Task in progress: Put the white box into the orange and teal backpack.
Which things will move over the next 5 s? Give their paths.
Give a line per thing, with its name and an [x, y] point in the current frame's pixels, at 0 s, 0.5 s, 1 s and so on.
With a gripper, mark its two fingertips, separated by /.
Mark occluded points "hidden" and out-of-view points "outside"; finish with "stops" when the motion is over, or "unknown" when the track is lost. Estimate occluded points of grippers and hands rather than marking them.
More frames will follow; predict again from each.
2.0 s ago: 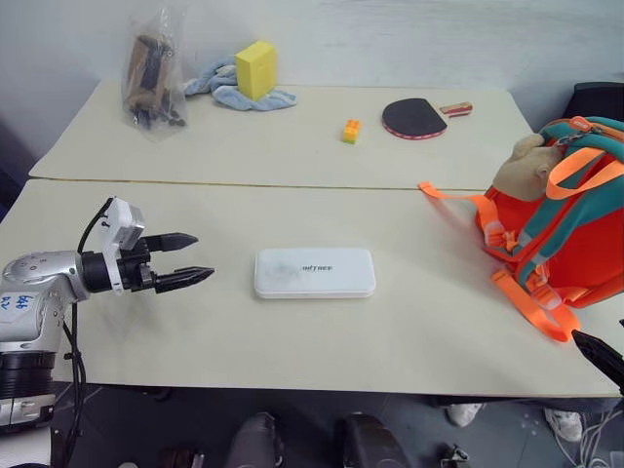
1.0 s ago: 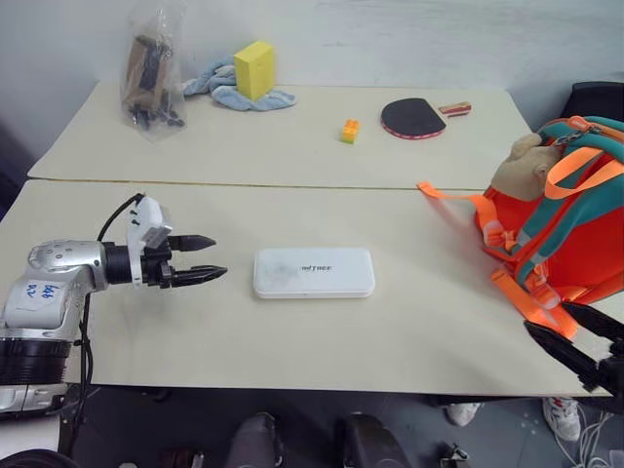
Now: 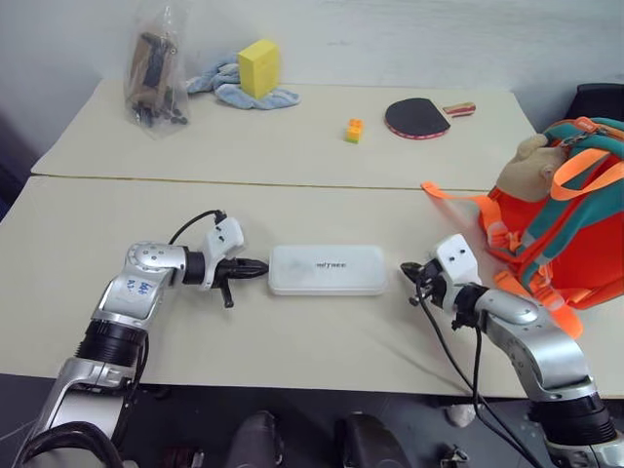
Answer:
white box: [328, 270] [337, 268] [340, 267] [346, 265] [347, 266] [347, 246] [346, 223] [315, 204] [280, 165] [329, 108] [308, 153]
orange and teal backpack: [571, 216] [571, 216] [571, 216] [571, 216] [571, 216] [571, 216] [571, 216] [573, 207] [534, 214] [475, 267] [474, 261]
beige plush bear keychain: [527, 170] [528, 170] [533, 170] [539, 172] [539, 172] [533, 169] [525, 167] [529, 152] [455, 184] [412, 275] [417, 263]
left gripper: [268, 266]/[268, 269] [274, 268]/[273, 271] [279, 263]/[274, 265] [318, 264]/[312, 271] [332, 278]/[327, 282] [329, 259]/[325, 264] [325, 239]/[321, 245] [301, 221]/[298, 226] [273, 182]/[270, 189] [296, 149]/[292, 154] [273, 183]/[268, 174]
right gripper: [400, 266]/[404, 264] [396, 274]/[399, 271] [400, 268]/[403, 265] [401, 265]/[404, 263] [402, 268]/[405, 266] [460, 262]/[487, 258] [531, 253]/[588, 248] [512, 200]/[546, 193] [442, 225]/[451, 223] [474, 323]/[478, 312] [466, 309]/[472, 303]

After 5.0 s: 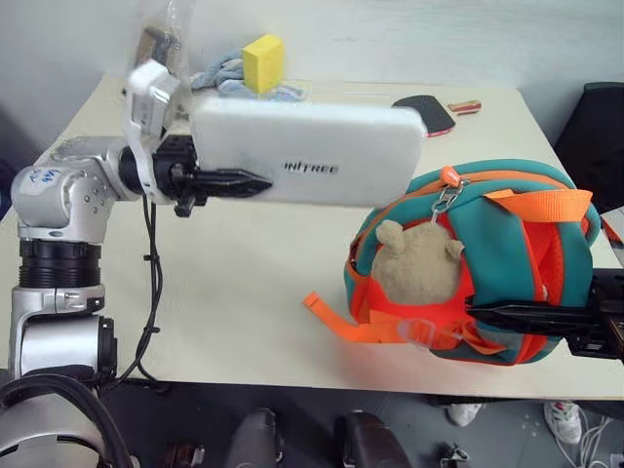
white box: [308, 153] [324, 189] [315, 197] [337, 218] [418, 240] hidden hidden hidden hidden hidden hidden
beige plush bear keychain: [417, 263] [424, 266] [423, 267] [415, 272] [396, 268] [389, 262] [390, 261] [391, 260] [393, 260] [411, 254] [413, 241]
left gripper: [273, 183]/[268, 174] [288, 216]/[284, 202] [280, 224]/[278, 208] [310, 239]/[310, 225] [388, 253]/[390, 240] [335, 211]/[331, 244] [334, 195]/[320, 246] [357, 213]/[337, 266] [380, 230]/[355, 286] [402, 236]/[394, 285] [398, 236]/[398, 257]
right gripper: [466, 309]/[472, 303] [467, 306]/[472, 301] [465, 307]/[470, 302] [455, 313]/[461, 308] [431, 312]/[437, 307] [422, 312]/[428, 308] [418, 311]/[424, 308] [415, 310]/[421, 307] [411, 309]/[417, 306] [410, 304]/[416, 301] [417, 301]/[423, 296]

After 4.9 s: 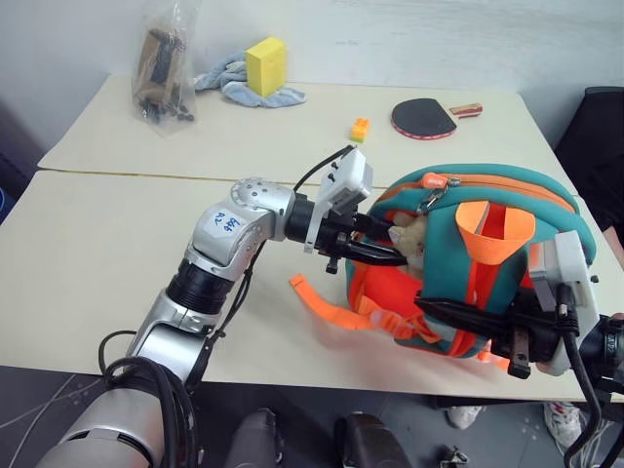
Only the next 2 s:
orange and teal backpack: [470, 259] [463, 260] [449, 258] [451, 258] [459, 258]
beige plush bear keychain: [420, 243] [385, 232] [311, 263] [307, 279] [321, 292]
left gripper: [407, 239]/[409, 261] [362, 222]/[358, 238] [301, 253]/[298, 262] [277, 249]/[273, 269] [261, 236]/[257, 272]
right gripper: [413, 301]/[419, 296] [431, 299]/[437, 293] [436, 306]/[441, 300] [493, 316]/[503, 297] [562, 328]/[579, 291]

